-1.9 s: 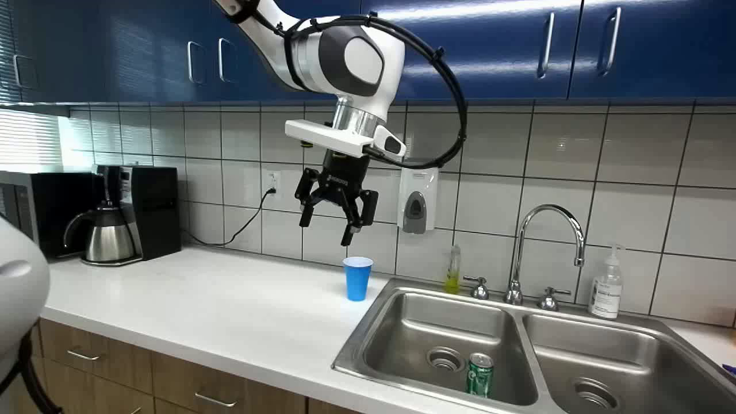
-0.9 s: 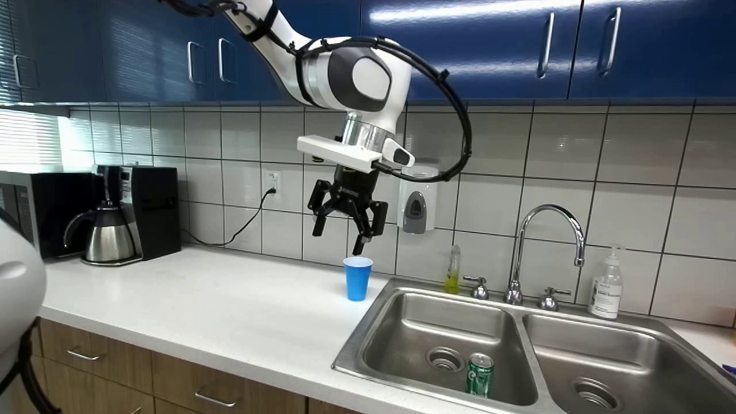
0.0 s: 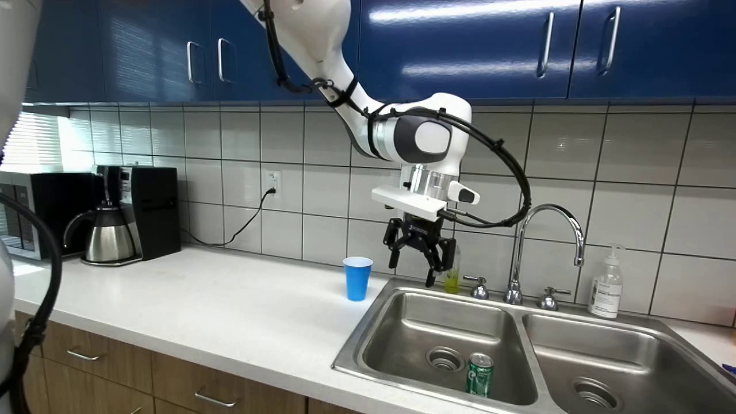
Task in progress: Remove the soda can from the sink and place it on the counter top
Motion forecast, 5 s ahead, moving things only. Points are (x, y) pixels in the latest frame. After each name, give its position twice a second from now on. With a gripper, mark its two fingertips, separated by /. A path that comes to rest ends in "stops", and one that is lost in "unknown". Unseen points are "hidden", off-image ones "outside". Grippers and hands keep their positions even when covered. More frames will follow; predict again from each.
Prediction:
gripper: (429, 286)/(393, 269) (453, 305)/(419, 288) (471, 320)/(436, 302) (485, 333)/(449, 314) (490, 345)/(454, 327) (489, 360)/(454, 342) (496, 370)/(460, 352) (498, 379)/(462, 361) (500, 382)/(463, 364) (498, 386)/(465, 370) (492, 385)/(469, 374)

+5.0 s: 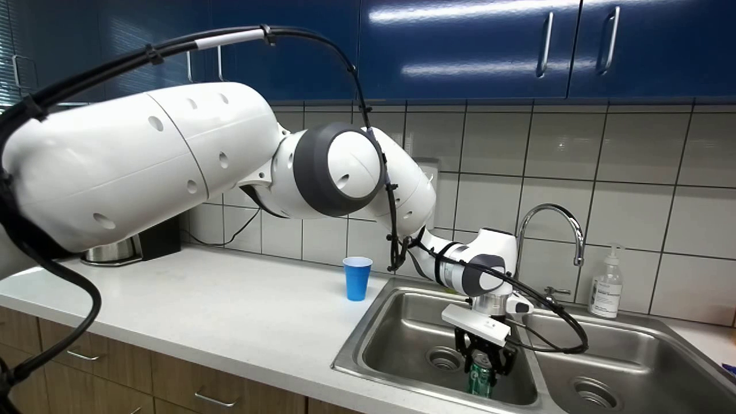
green soda can: (481, 376) (478, 373) (473, 360) (473, 336) (465, 322) (448, 319) (425, 312) (395, 308) (357, 308) (324, 311) (313, 316)
gripper: (492, 385)/(469, 374) (491, 384)/(467, 373) (484, 368)/(461, 358) (483, 340)/(461, 332) (476, 326)/(454, 318) (460, 323)/(436, 315) (437, 313)/(413, 306) (407, 309)/(383, 302) (368, 308)/(345, 302) (334, 310)/(311, 305) (323, 314)/(299, 310)

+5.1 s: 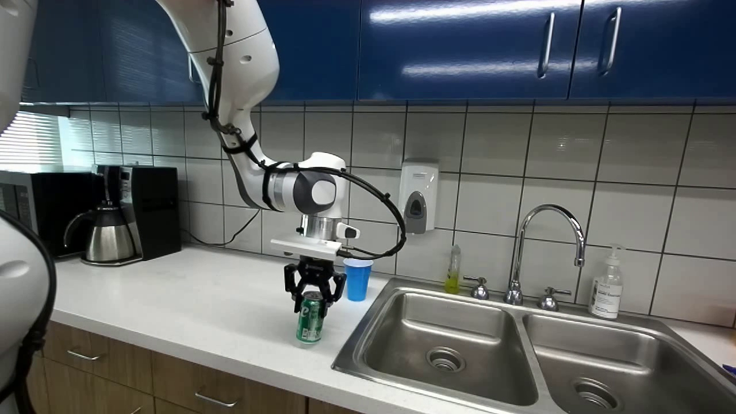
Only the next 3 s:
gripper: (323, 316)/(299, 311) (322, 321)/(299, 317) (327, 320)/(296, 314) (331, 314)/(295, 308) (335, 302)/(299, 296) (333, 294)/(297, 288) (330, 292)/(292, 285)

